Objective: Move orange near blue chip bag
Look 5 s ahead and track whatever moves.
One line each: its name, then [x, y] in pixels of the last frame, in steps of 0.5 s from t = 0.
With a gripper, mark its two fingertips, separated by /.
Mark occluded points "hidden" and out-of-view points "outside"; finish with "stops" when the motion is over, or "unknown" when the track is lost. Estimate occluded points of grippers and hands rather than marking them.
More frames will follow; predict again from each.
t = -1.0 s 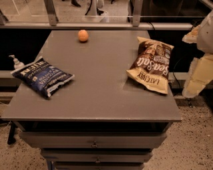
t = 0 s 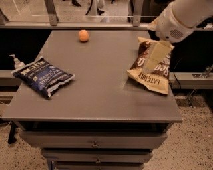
robot gripper: [146, 71]/[148, 28] [125, 58]/[132, 19] [116, 54]/[126, 17] [111, 53]/[124, 18] [99, 48]/[114, 19] [88, 42]/[104, 21] [81, 41]/[97, 22] [76, 41]/[92, 23] [74, 41]/[89, 25] [77, 38]/[84, 29] [79, 37]/[83, 30]

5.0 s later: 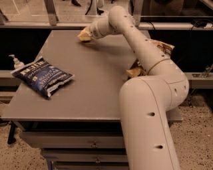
orange: [85, 36] [85, 37] [80, 38] [72, 45] [70, 53] [71, 59] [72, 61] [72, 63] [73, 65] [77, 70] [79, 72]
robot gripper: [79, 37]/[83, 30] [78, 38]/[82, 31] [73, 40]/[78, 32] [65, 48]/[69, 38] [64, 57]/[66, 46] [66, 64]/[66, 53] [67, 66]/[66, 55] [68, 68]/[66, 57] [69, 71]/[66, 58] [77, 77]/[68, 50] [84, 76]/[75, 44]

